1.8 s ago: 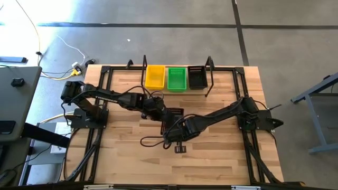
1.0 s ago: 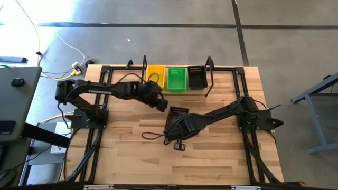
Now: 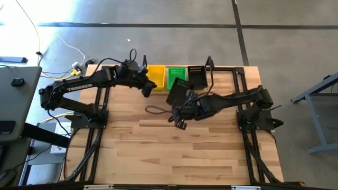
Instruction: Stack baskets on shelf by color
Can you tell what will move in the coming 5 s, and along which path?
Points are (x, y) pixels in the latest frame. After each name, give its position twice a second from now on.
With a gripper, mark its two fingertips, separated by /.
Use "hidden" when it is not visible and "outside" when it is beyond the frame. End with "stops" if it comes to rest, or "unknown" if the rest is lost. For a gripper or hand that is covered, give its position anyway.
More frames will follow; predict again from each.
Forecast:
black slotted plastic basket: (180, 93) (194, 66) (208, 46) (202, 57) (199, 65) (197, 73) (198, 73) (197, 74) (197, 75) stops
robot's left gripper: (155, 84)/(157, 86) (155, 84)/(157, 86) (160, 77)/(161, 79) (160, 75)/(161, 77) (158, 74)/(160, 76) stops
robot's right gripper: (178, 108)/(178, 108) (190, 81)/(190, 81) (207, 60)/(207, 60) (204, 72)/(204, 72) (201, 81)/(201, 81) (198, 82)/(198, 82) (200, 84)/(200, 84) (200, 84)/(200, 84) stops

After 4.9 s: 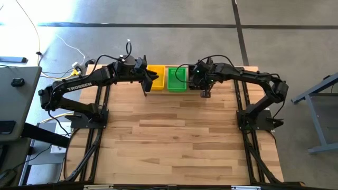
robot's left gripper: (157, 74)/(159, 76) (157, 74)/(159, 76) (157, 75)/(159, 77) (156, 81)/(157, 84) (146, 90)/(147, 93) (136, 94)/(136, 97) (135, 98)/(134, 102) (137, 102)/(137, 105) stops
robot's right gripper: (200, 87)/(200, 84) (197, 83)/(197, 80) (196, 87)/(197, 84) (192, 84)/(193, 81) (181, 78)/(183, 75) (177, 78)/(179, 75) (192, 72)/(194, 68) (226, 68)/(228, 65) (227, 85)/(228, 82) (217, 101)/(217, 98) (213, 107)/(212, 104)

